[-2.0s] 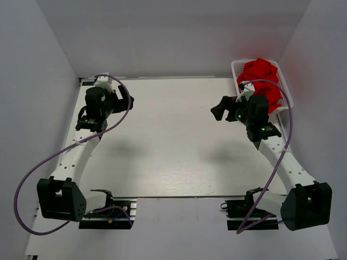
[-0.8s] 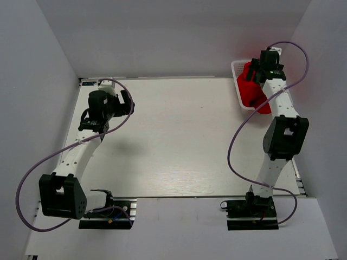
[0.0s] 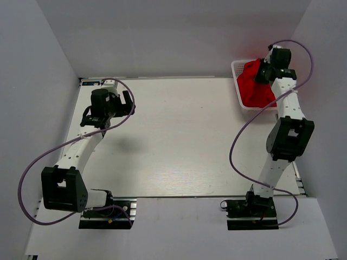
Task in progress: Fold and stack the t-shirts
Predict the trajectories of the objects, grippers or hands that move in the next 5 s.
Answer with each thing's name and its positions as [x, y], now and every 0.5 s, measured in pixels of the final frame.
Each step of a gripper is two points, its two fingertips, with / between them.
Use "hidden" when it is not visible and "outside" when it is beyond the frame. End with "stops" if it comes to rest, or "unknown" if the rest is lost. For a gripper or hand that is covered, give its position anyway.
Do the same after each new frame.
red t-shirt: [258, 81] [251, 65] [190, 69] [172, 108] [181, 132] [181, 132] [180, 132] [179, 131] [181, 126] [203, 75] [208, 80]
robot's left gripper: [118, 107]/[135, 105] [114, 107]/[132, 106] [113, 113]/[131, 109] [110, 118]/[127, 113] [137, 135]/[152, 135] [153, 156]/[166, 159] [162, 155]/[162, 155] [160, 156]/[160, 156] [157, 143]/[157, 143] [143, 54]/[143, 54] [131, 50]/[131, 50]
robot's right gripper: [255, 78]/[256, 78] [251, 40]/[253, 39] [196, 43]/[196, 42] [191, 114]/[203, 110] [200, 113]/[215, 111] [205, 117]/[221, 119] [203, 113]/[218, 115] [201, 110]/[214, 111] [210, 110]/[210, 110] [241, 54]/[241, 54] [233, 50]/[233, 50]

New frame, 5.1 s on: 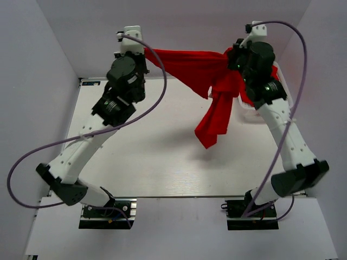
red t-shirt: [208, 84] [193, 76] [191, 131] [185, 130] [186, 130] [186, 129] [185, 125] [192, 100] [192, 87] [186, 78] [183, 64]
robot's left gripper: [133, 50]/[133, 50] [129, 55]/[129, 55] [126, 122]/[126, 122] [127, 125]/[127, 125] [132, 131]/[132, 131] [133, 131]/[133, 131] [135, 120]/[135, 120] [127, 69]/[127, 69] [102, 43]/[102, 43] [128, 35]/[128, 35] [98, 12]/[98, 12]
robot's right gripper: [230, 51]/[230, 51] [225, 59]/[225, 59] [190, 120]/[204, 119] [203, 126]/[219, 126] [207, 162]/[223, 162] [205, 154]/[214, 155] [211, 139]/[211, 139] [248, 69]/[248, 69] [288, 33]/[288, 33] [243, 20]/[243, 20] [268, 2]/[268, 2]

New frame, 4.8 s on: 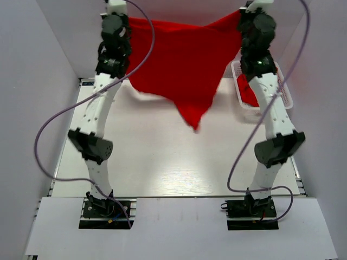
red t-shirt: [183, 60] [184, 71] [177, 124] [175, 124] [174, 121] [174, 118] stops
robot's left gripper: [114, 13]/[114, 13] [118, 80]/[118, 80] [129, 157]/[129, 157] [129, 152]/[129, 152] [125, 140]/[125, 140] [122, 131]/[122, 131] [120, 131]/[121, 131] [107, 120]/[121, 109] [118, 133]/[134, 125] [117, 140]/[132, 132] [121, 137]/[127, 134]
robot's right gripper: [249, 5]/[249, 5] [239, 74]/[239, 74] [227, 143]/[227, 143] [226, 147]/[226, 147] [222, 120]/[222, 120] [220, 108]/[220, 108] [218, 101]/[218, 101] [209, 95]/[224, 96] [209, 116]/[224, 118] [205, 120]/[218, 122] [202, 118]/[214, 120]

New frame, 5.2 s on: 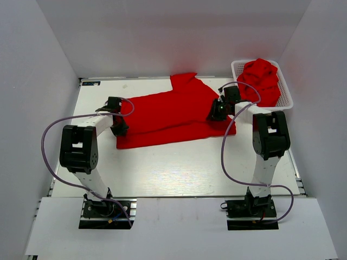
red t-shirt: [175, 115] [175, 115] [175, 115] [174, 114] [173, 113] [173, 113] [173, 114] [174, 117] [177, 135] stops
robot's left gripper: [124, 135]/[124, 135] [124, 130]/[124, 130] [122, 125]/[122, 125] [122, 126]/[122, 126] [120, 124]/[120, 124] [111, 123]/[124, 113] [119, 122]/[133, 112] [128, 136]/[142, 128] [124, 149]/[139, 141] [110, 115]/[125, 106] [107, 115]/[121, 108]
robot's right gripper: [207, 118]/[210, 119] [209, 118]/[209, 118] [207, 102]/[207, 102] [204, 97]/[204, 97] [194, 91]/[194, 91] [187, 99]/[199, 96] [199, 107]/[213, 106] [208, 124]/[221, 129] [210, 148]/[224, 153] [197, 89]/[211, 91] [198, 79]/[211, 80]

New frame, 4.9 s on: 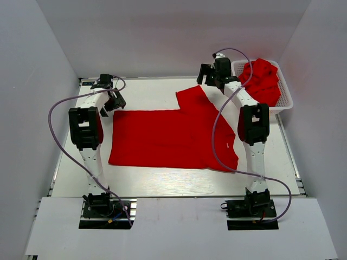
red t-shirt: [177, 135] [177, 135] [177, 135] [177, 135] [177, 135] [177, 135] [177, 136] [177, 143] [177, 145] stops
robot's left gripper: [107, 115]/[121, 108] [114, 115]/[118, 113] [118, 113]/[118, 113] [119, 113]/[119, 113] [119, 115]/[119, 115] [120, 116]/[120, 116] [119, 119]/[119, 119] [118, 130]/[118, 130] [114, 131]/[114, 131] [112, 133]/[113, 133] [93, 134]/[108, 121]
robot's right gripper: [198, 79]/[211, 81] [199, 79]/[212, 80] [196, 84]/[208, 86] [190, 86]/[202, 87] [195, 91]/[196, 91] [196, 91]/[196, 91] [202, 84]/[202, 84] [215, 110]/[215, 110] [220, 124]/[220, 124] [217, 143]/[218, 143] [211, 147]/[226, 147]

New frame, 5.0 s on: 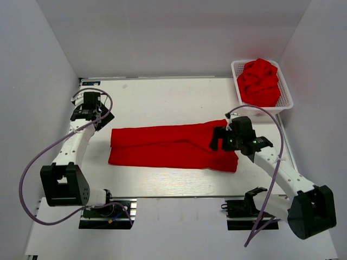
red t-shirt: [176, 147] [176, 147] [173, 139] [172, 136] [174, 138] [174, 139] [174, 139] [175, 137] [177, 132] stops
robot's left gripper: [93, 132]/[108, 120] [117, 135]/[132, 126] [123, 147]/[139, 140] [141, 163]/[159, 162] [165, 178]/[182, 181] [156, 151]/[175, 151] [126, 138]/[143, 131] [125, 135]/[141, 129] [131, 124]/[148, 121] [145, 155]/[162, 155] [151, 177]/[167, 179]
robot's right gripper: [210, 145]/[225, 145] [200, 141]/[214, 140] [195, 126]/[209, 130] [176, 99]/[187, 101] [164, 100]/[175, 100] [174, 100]/[187, 98] [175, 115]/[189, 113] [175, 102]/[189, 103] [177, 97]/[190, 98] [187, 132]/[201, 129] [197, 176]/[210, 174]

